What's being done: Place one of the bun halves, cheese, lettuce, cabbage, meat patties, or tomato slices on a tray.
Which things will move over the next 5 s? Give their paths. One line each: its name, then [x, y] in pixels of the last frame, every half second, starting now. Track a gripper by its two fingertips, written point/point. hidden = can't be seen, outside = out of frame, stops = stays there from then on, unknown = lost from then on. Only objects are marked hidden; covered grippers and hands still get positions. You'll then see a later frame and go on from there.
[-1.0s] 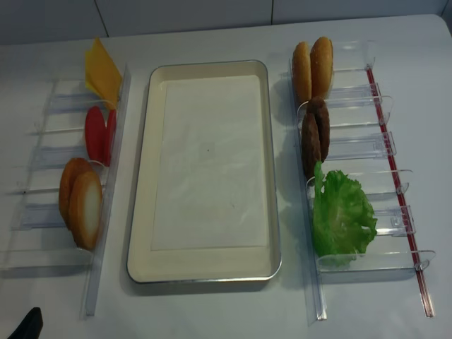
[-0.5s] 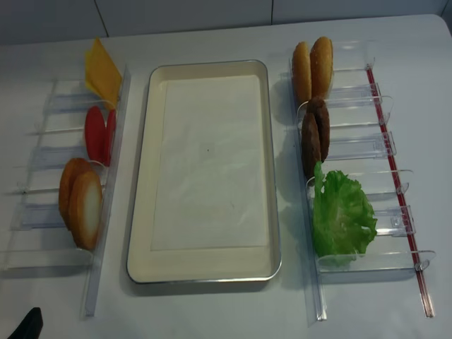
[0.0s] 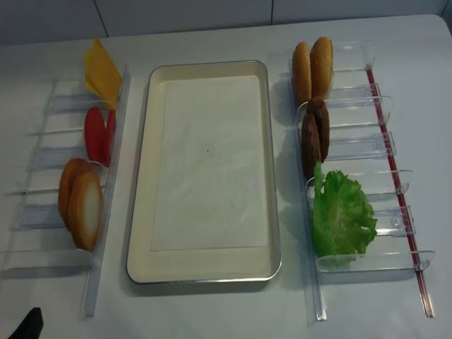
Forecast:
bun half with pale cut face: [85, 210] [85, 210] [85, 210] [85, 210] [86, 211] [87, 211] [85, 210] [85, 196] [142, 171] [197, 195] [219, 192]
black robot gripper: [38, 309]/[32, 313] [52, 287]/[46, 294] [74, 263]/[62, 266] [95, 238]/[78, 238] [106, 225]/[86, 223] [99, 221]/[80, 219] [85, 219]/[77, 216] [80, 202]/[73, 201] [131, 178]/[125, 180] [184, 196]/[179, 199] [207, 192]/[201, 197]

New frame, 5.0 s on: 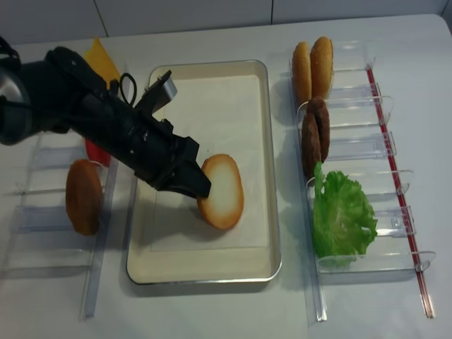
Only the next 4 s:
black robot gripper: [208, 192]/[203, 196] [204, 190]/[197, 196] [185, 186]/[162, 189] [139, 204]/[118, 206] [93, 222]/[74, 224] [50, 245]/[34, 247] [16, 286]/[11, 295] [27, 313]/[21, 318] [35, 315]/[30, 320]

